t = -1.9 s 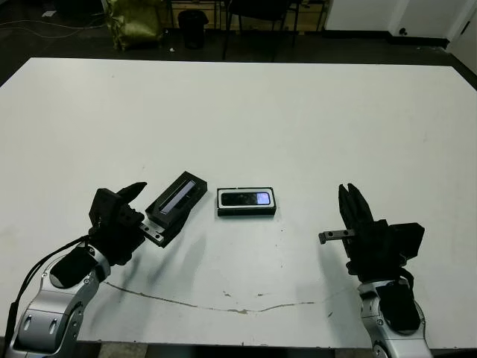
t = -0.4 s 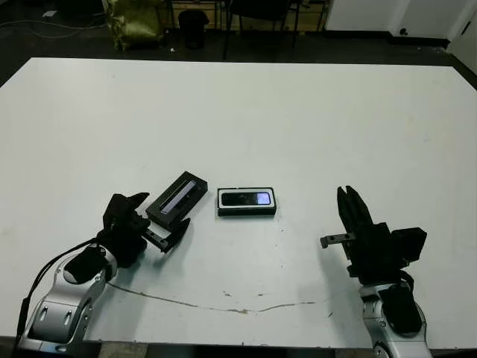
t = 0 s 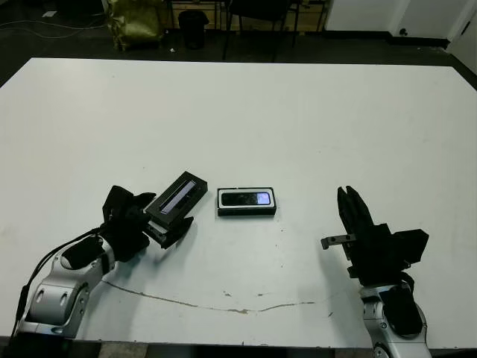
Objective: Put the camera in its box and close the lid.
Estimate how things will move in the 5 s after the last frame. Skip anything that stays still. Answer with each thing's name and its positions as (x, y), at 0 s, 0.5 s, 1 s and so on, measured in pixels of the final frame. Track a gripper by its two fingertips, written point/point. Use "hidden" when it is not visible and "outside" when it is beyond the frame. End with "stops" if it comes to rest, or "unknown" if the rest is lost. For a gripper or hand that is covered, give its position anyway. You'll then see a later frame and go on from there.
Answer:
black box lid: (177, 201) (181, 201) (183, 204) (174, 132) (209, 131) (251, 163) (261, 180) (256, 181) (253, 183) (254, 185) (255, 188)
left gripper: (157, 194)/(194, 217) (167, 200)/(188, 219) (168, 204)/(184, 228) (156, 131)/(174, 160) (191, 125)/(203, 155) (233, 150)/(236, 181) (245, 165)/(242, 195) (241, 164)/(237, 195) (238, 166)/(234, 197) (239, 168)/(234, 199) (240, 170)/(235, 201)

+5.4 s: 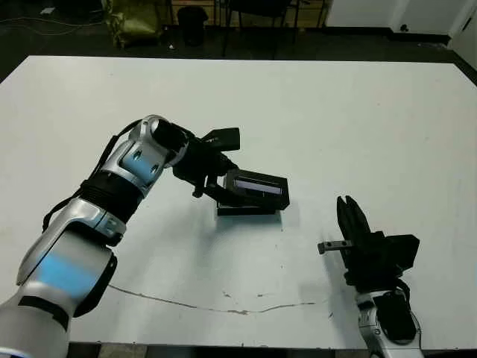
black box lid: (256, 189) (253, 191) (251, 193) (248, 194) (247, 195) (250, 195) (253, 194) (261, 194) (270, 195) (264, 196) (259, 197)
left gripper: (241, 172)/(236, 202) (237, 175)/(232, 205) (233, 178)/(228, 207) (230, 181)/(225, 210) (230, 183)/(225, 212) (232, 182)/(227, 211) (234, 182)/(230, 210) (242, 182)/(237, 210) (250, 183)/(245, 211) (245, 183)/(240, 211) (240, 183)/(233, 213)
right gripper: (339, 196)/(347, 195) (340, 197)/(349, 196) (342, 198)/(350, 198) (343, 199)/(351, 199) (343, 201)/(351, 200) (343, 202)/(351, 202) (342, 203)/(350, 203) (341, 204)/(349, 203) (339, 204)/(347, 203) (338, 205)/(346, 204) (335, 207)/(344, 206)

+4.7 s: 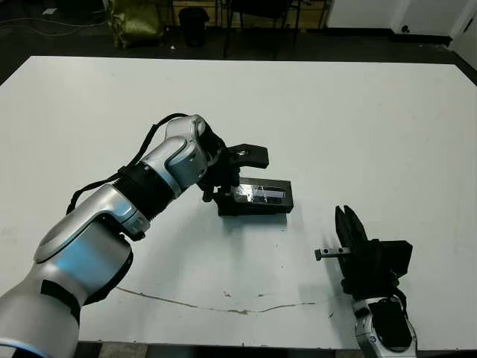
left gripper: (241, 183)/(236, 212) (239, 183)/(231, 214) (239, 184)/(231, 214) (240, 185)/(232, 214) (240, 184)/(230, 216) (237, 181)/(220, 221) (224, 173)/(201, 221) (187, 159)/(177, 206) (160, 145)/(167, 192) (178, 145)/(189, 193) (194, 147)/(207, 196)
right gripper: (338, 206)/(346, 205) (334, 208)/(342, 207) (332, 209)/(341, 208) (331, 210)/(340, 209) (331, 211)/(339, 211) (330, 213)/(338, 213) (330, 215)/(339, 215) stops

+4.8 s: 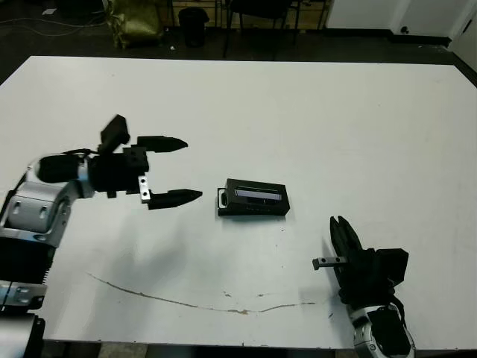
left gripper: (189, 145)/(203, 194) (201, 151)/(214, 200) (213, 154)/(225, 202) (224, 158)/(233, 205) (230, 162)/(237, 209) (231, 165)/(238, 213) (233, 170)/(241, 216) (234, 172)/(243, 216) (235, 176)/(244, 217) (238, 177)/(242, 213) (241, 180)/(240, 206)

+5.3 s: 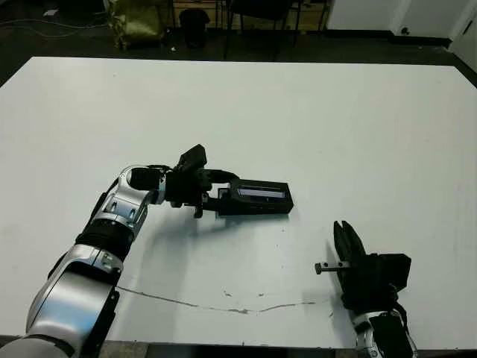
black box lid: (262, 196) (257, 196) (252, 195) (248, 195) (247, 195) (246, 195) (248, 195) (250, 195) stops
left gripper: (241, 180)/(242, 207) (238, 178)/(236, 205) (234, 177)/(231, 203) (228, 177)/(226, 203) (225, 178)/(225, 204) (223, 178)/(223, 205) (225, 178)/(225, 205) (227, 177)/(227, 205) stops

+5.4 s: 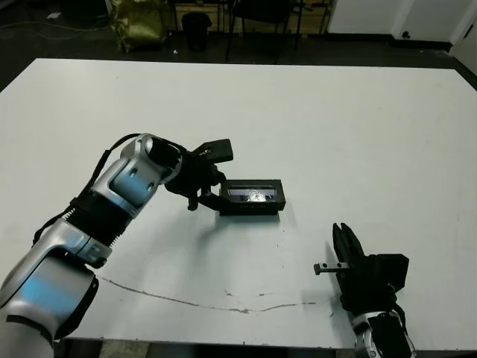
black box lid: (253, 196) (255, 195) (252, 195) (249, 194) (250, 194) (249, 195) (248, 195) (247, 196) (250, 198) (249, 198) (236, 181)
left gripper: (227, 179)/(230, 206) (228, 180)/(231, 207) (227, 180)/(229, 207) (228, 178)/(228, 205) (229, 177)/(228, 204) (228, 178)/(227, 205) (227, 179)/(225, 206) (227, 180)/(224, 207) (230, 182)/(227, 210) (228, 183)/(227, 210) (210, 189)/(222, 209)

